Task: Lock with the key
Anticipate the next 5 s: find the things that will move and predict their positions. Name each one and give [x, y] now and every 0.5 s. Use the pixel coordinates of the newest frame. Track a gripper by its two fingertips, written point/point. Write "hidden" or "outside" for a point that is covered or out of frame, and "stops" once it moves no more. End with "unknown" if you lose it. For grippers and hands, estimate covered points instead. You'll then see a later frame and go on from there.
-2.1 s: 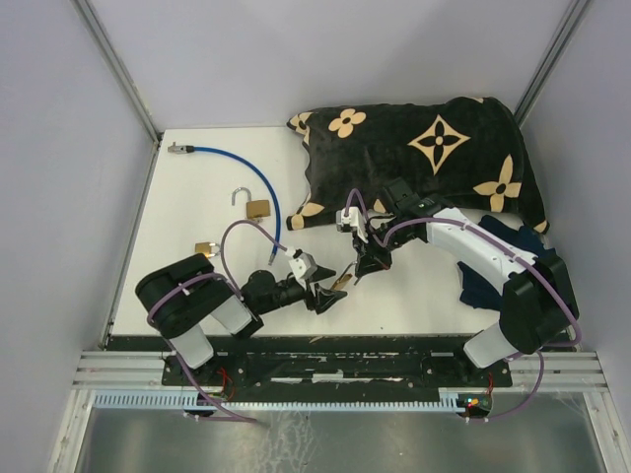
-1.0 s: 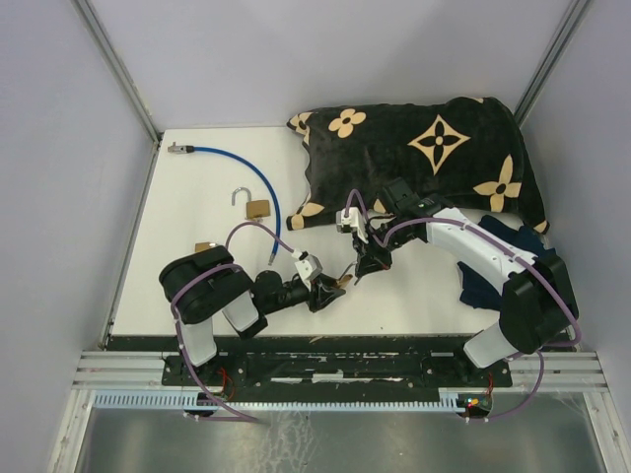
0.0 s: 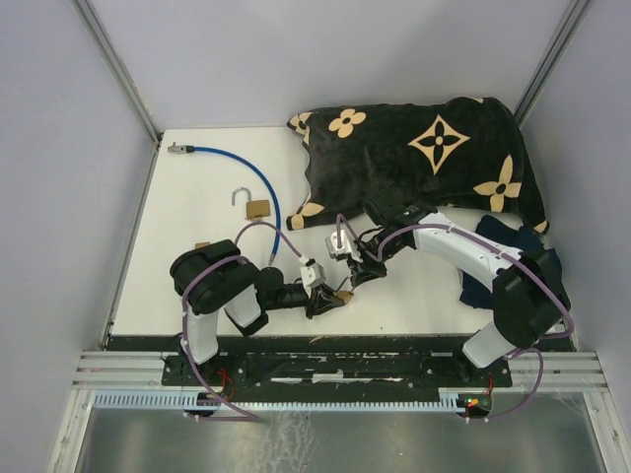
long-shackle brass padlock: [345, 291] [342, 295] [340, 293] [337, 292] [333, 291] [331, 291] [325, 292] [322, 294] [324, 290] [340, 268] [344, 253]
robot's left gripper: [344, 297]/[345, 301] [340, 299]/[341, 303] [337, 297]/[338, 301] [336, 296]/[337, 300] [331, 295]/[332, 299] [329, 295]/[330, 299] [325, 297]/[326, 301] [322, 299]/[323, 303] [324, 294]/[326, 299] [311, 259]/[324, 281] [306, 243]/[318, 263]
robot's right gripper: [352, 283]/[352, 283] [348, 288]/[348, 288] [346, 289]/[346, 289] [345, 289]/[345, 289] [340, 287]/[340, 287] [338, 290]/[338, 290] [331, 293]/[331, 293] [318, 298]/[318, 298] [319, 287]/[319, 287] [345, 266]/[345, 266] [345, 235]/[345, 235]

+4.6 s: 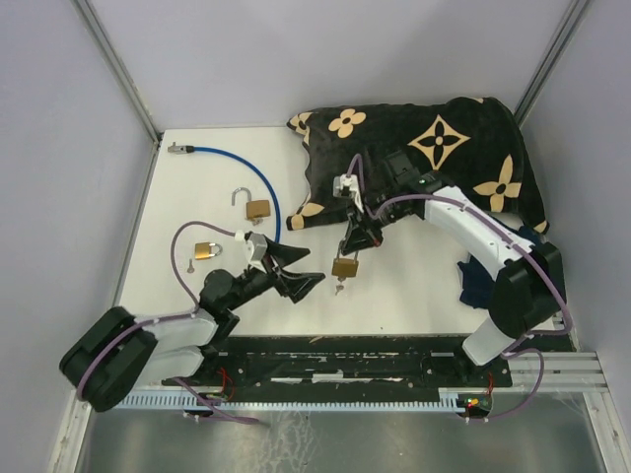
long-shackle brass padlock: [345, 261] [343, 250] [344, 244] [344, 243] [344, 243] [344, 243] [347, 239] [348, 239] [345, 247] [342, 255] [330, 261]
silver keys of long-shackle padlock: [339, 286] [328, 274] [332, 270] [331, 268] [331, 269] [332, 269] [328, 268] [308, 264] [277, 258] [249, 254] [235, 265]
robot's left gripper: [310, 251]/[324, 273] [311, 248]/[321, 264] [325, 254]/[331, 262] [331, 255]/[334, 259] [333, 258]/[335, 260] [335, 264]/[335, 264] [328, 260]/[328, 260] [321, 270]/[321, 270] [278, 247]/[278, 247] [248, 251]/[248, 251] [232, 264]/[232, 264]
robot's right gripper: [342, 251]/[342, 251] [345, 234]/[345, 234] [347, 226]/[347, 226] [347, 225]/[347, 225] [347, 225]/[347, 225] [347, 226]/[347, 226] [349, 228]/[349, 228] [361, 217]/[361, 217] [360, 227]/[360, 227] [349, 240]/[349, 240] [336, 253]/[336, 253]

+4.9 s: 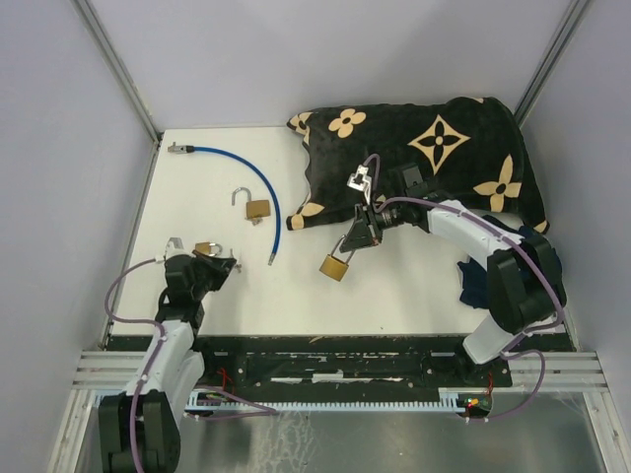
long-shackle brass padlock: [337, 261] [294, 262] [279, 253] [257, 270] [245, 272] [248, 273] [251, 274] stops
robot's left gripper: [233, 261]/[233, 261] [216, 271]/[218, 266] [212, 252]/[221, 241] [207, 244]/[221, 233] [208, 242]/[222, 224] [202, 195]/[207, 171] [209, 171]/[209, 150] [208, 162]/[207, 142] [231, 206]/[248, 196] [236, 212]/[263, 202] [242, 204]/[270, 200]
robot's right gripper: [341, 248]/[341, 248] [297, 248]/[297, 248] [284, 235]/[284, 235] [259, 260]/[259, 260] [246, 256]/[255, 252] [265, 246]/[276, 230] [301, 233]/[307, 213] [313, 234]/[318, 215] [338, 222]/[344, 201] [352, 225]/[359, 203] [358, 226]/[365, 204]

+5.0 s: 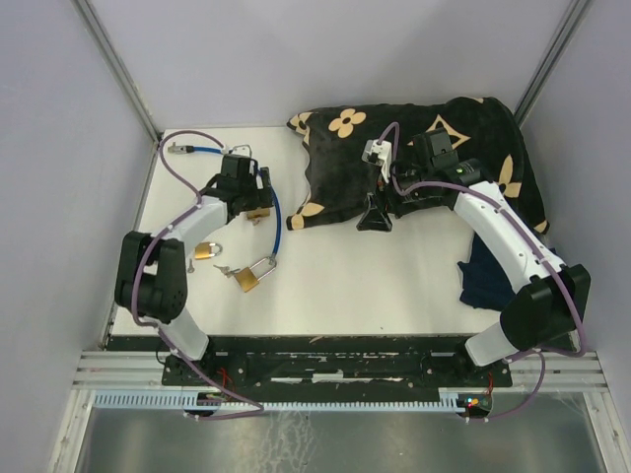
short-shackle large brass padlock: [253, 206] [253, 206] [253, 206] [253, 207] [254, 210] [259, 222] [279, 237] [292, 239] [301, 239] [307, 237] [312, 231]
silver keys of short-shackle padlock: [256, 221] [256, 221] [256, 221] [255, 222] [256, 226] [261, 239] [287, 254] [297, 260] [307, 260] [316, 257] [325, 250]
robot's left gripper: [240, 204]/[268, 200] [243, 208]/[270, 206] [245, 208]/[272, 207] [248, 208]/[269, 207] [247, 215]/[268, 213] [253, 225]/[274, 220] [275, 238]/[290, 228] [287, 242]/[300, 229] [296, 244]/[307, 230] [299, 243]/[310, 229] [300, 238]/[311, 221]
robot's right gripper: [358, 226]/[365, 203] [357, 227]/[364, 205] [356, 228]/[363, 207] [356, 229]/[362, 208] [351, 233]/[356, 215] [338, 233]/[346, 222] [311, 245]/[321, 234] [301, 251]/[315, 241] [301, 251]/[316, 242] [306, 243]/[309, 241] [316, 235]/[319, 234]

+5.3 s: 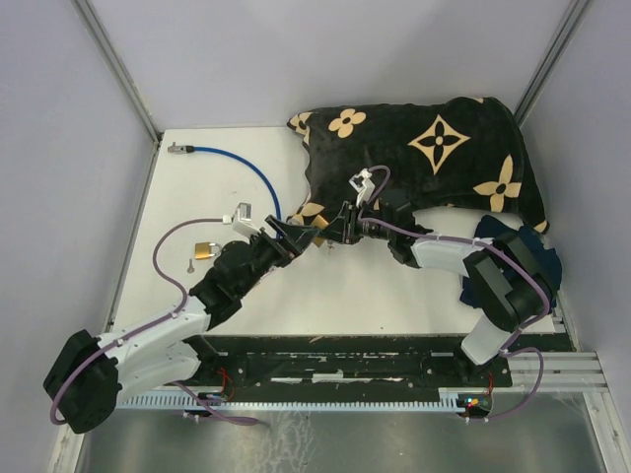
short-shackle large brass padlock: [314, 228] [318, 224] [321, 221] [323, 219] [325, 218] [325, 220] [326, 219] [331, 218] [338, 222] [342, 225] [342, 232]
silver keys of short-shackle padlock: [330, 245] [335, 242] [341, 235] [343, 234] [345, 233] [347, 233] [348, 233] [354, 234] [363, 236] [367, 236] [367, 242]
robot's left gripper: [304, 238]/[318, 228] [302, 233]/[318, 234] [294, 228]/[311, 237] [292, 228]/[311, 239] [295, 226]/[316, 240] [304, 215]/[309, 213] [297, 212]/[314, 221] [273, 204]/[296, 222] [282, 223]/[285, 218] [306, 245]/[308, 226] [311, 241]/[311, 221]
robot's right gripper: [319, 233]/[322, 232] [325, 228]/[327, 227] [328, 223]/[330, 223] [330, 222]/[332, 221] [332, 219]/[334, 218] [333, 222]/[335, 221] [334, 222]/[335, 221] [340, 218]/[341, 216] [348, 225]/[349, 222] [353, 226]/[353, 221] [351, 237]/[351, 231]

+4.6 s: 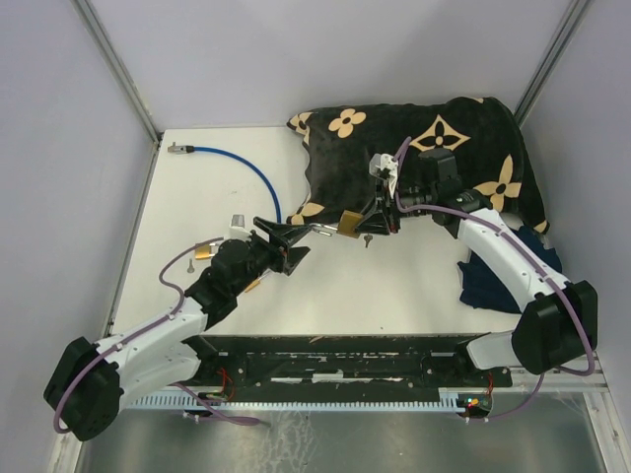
short-shackle large brass padlock: [342, 226] [341, 233] [341, 236] [339, 237] [336, 239] [335, 239] [340, 245] [341, 252] [334, 263] [326, 271] [326, 273]
silver keys of short-shackle padlock: [368, 238] [366, 242] [366, 244] [365, 247] [363, 251] [363, 249] [364, 255] [361, 261] [348, 273] [330, 284] [328, 287]
robot's left gripper: [308, 246]/[309, 226] [312, 241]/[312, 222] [315, 236]/[315, 227] [316, 231]/[316, 229] [315, 236]/[315, 236] [316, 237]/[317, 237] [321, 240]/[321, 241] [324, 250]/[325, 251] [323, 253]/[324, 253] [322, 261]/[322, 262] [324, 264]/[324, 265]
robot's right gripper: [352, 228]/[353, 223] [351, 238]/[351, 232] [351, 239]/[351, 233] [349, 241]/[349, 236] [347, 243]/[346, 239] [347, 241]/[346, 237] [350, 246]/[349, 242] [351, 261]/[349, 256] [350, 264]/[348, 257] [348, 271]/[343, 256] [340, 280]/[333, 260]

